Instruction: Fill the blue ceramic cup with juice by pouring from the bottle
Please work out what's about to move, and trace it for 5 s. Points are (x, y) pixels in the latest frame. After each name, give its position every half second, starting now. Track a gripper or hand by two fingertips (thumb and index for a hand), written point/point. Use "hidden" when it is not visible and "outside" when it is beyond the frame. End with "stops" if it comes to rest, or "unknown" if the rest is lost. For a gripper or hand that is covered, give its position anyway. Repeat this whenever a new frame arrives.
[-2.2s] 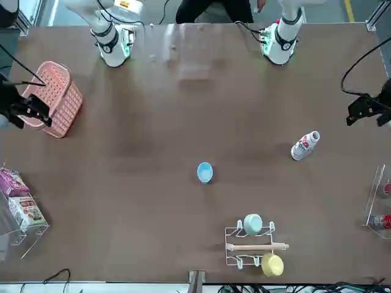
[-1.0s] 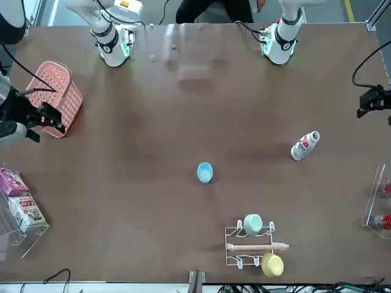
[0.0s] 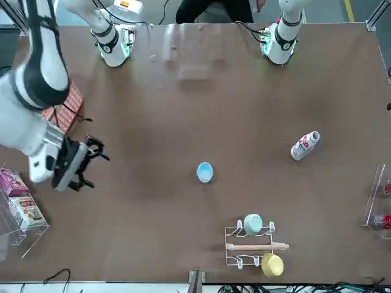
white juice bottle with pink label: (305, 146) (305, 146) (305, 146) (305, 146) (305, 146) (305, 146) (305, 146) (304, 148) (303, 151) (299, 158) (284, 169)
left gripper: (109, 160)/(94, 187) (139, 172)/(129, 200) (158, 174)/(151, 200) (173, 169)/(167, 193) (184, 164)/(180, 188) (193, 164)/(189, 187) (196, 165)/(193, 188) (198, 166)/(194, 188) (200, 165)/(196, 188) (201, 165)/(198, 187) (203, 164)/(200, 188)
right gripper: (387, 109)/(390, 122) (370, 117)/(376, 141) (347, 127)/(351, 153) (327, 136)/(329, 161) (315, 138)/(316, 161) (307, 137)/(307, 159) (302, 139)/(301, 159) (298, 141)/(298, 159) (297, 144)/(296, 161) (292, 151)/(292, 168) (277, 162)/(278, 178)

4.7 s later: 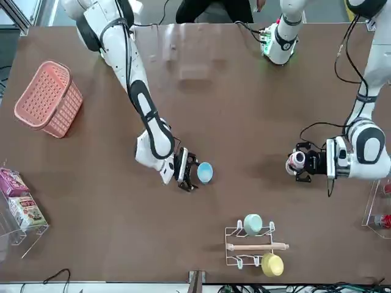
white juice bottle with pink label: (296, 162) (277, 173) (252, 178) (238, 176) (233, 177) (231, 177) (230, 177) (228, 177) (228, 177) (231, 178) (233, 179)
right gripper: (288, 155)/(289, 172) (269, 167)/(271, 183) (246, 171)/(248, 187) (232, 168)/(234, 186) (227, 169)/(230, 186) (225, 169)/(228, 186) (224, 169)/(227, 186) (223, 169)/(226, 186) (223, 169)/(226, 186) (225, 170)/(228, 186) (227, 171)/(230, 187)

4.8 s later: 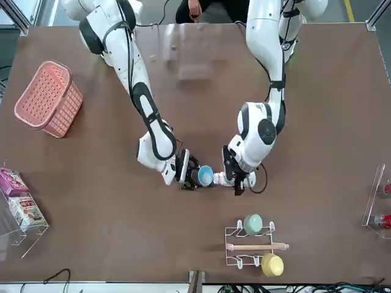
white juice bottle with pink label: (234, 179) (232, 178) (230, 177) (229, 177) (229, 177) (230, 177) (230, 177) (228, 179) (227, 181) (232, 184) (246, 188)
right gripper: (227, 171)/(230, 187) (226, 170)/(229, 187) (224, 169)/(227, 186) (224, 169)/(227, 186) (224, 169)/(227, 186) (225, 169)/(228, 186) (224, 169)/(227, 186) (223, 171)/(226, 188) (221, 173)/(224, 189) (226, 176)/(229, 192) (240, 179)/(243, 197)

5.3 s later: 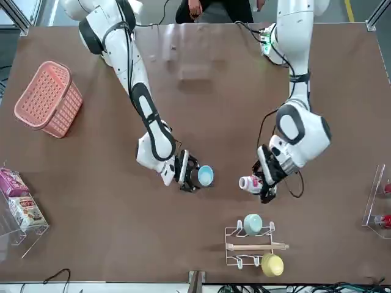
white juice bottle with pink label: (257, 186) (276, 172) (288, 162) (304, 155) (311, 155) (305, 159) (302, 159) stops
left gripper: (204, 167)/(200, 189) (202, 170)/(198, 190) (199, 173)/(194, 193) (185, 177)/(179, 200) (171, 182)/(163, 206) (155, 191)/(144, 212) (139, 200)/(122, 214) (128, 194)/(108, 207) (122, 186)/(99, 199) (97, 179)/(68, 189) (54, 139)/(26, 138)
right gripper: (251, 177)/(255, 195) (271, 163)/(275, 181) (283, 153)/(287, 172) (297, 147)/(301, 165) (303, 148)/(307, 164) (298, 152)/(302, 168) (295, 153)/(299, 168) (294, 152)/(299, 169) (294, 149)/(299, 173) (298, 148)/(301, 172) (304, 148)/(308, 172)

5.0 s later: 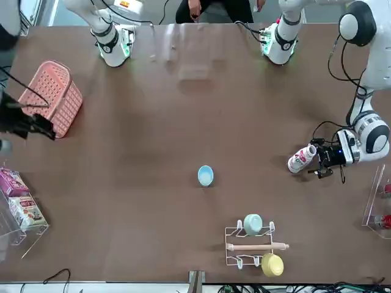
left gripper: (54, 139)/(26, 138) (41, 116)/(13, 113) (34, 105)/(6, 101) (34, 104)/(6, 100) (36, 105)/(8, 101) (37, 105)/(10, 102) (38, 106)/(10, 103) (38, 106)/(11, 104) (39, 107)/(12, 105) stops
right gripper: (304, 148)/(308, 172) (318, 148)/(323, 173) (333, 142)/(339, 169) (341, 134)/(350, 163) (336, 130)/(351, 157) (323, 122)/(346, 142) (321, 113)/(348, 126) (329, 106)/(357, 113) (336, 102)/(365, 105) (334, 108)/(362, 109) (326, 107)/(354, 108)
hand on the right: (257, 8)/(259, 12) (257, 8)/(259, 12) (257, 8)/(259, 12) (257, 8)/(259, 12) (257, 8)/(259, 12) (257, 8)/(259, 12) (251, 7)/(253, 10) (241, 5)/(244, 8) (233, 3)/(236, 6) stops

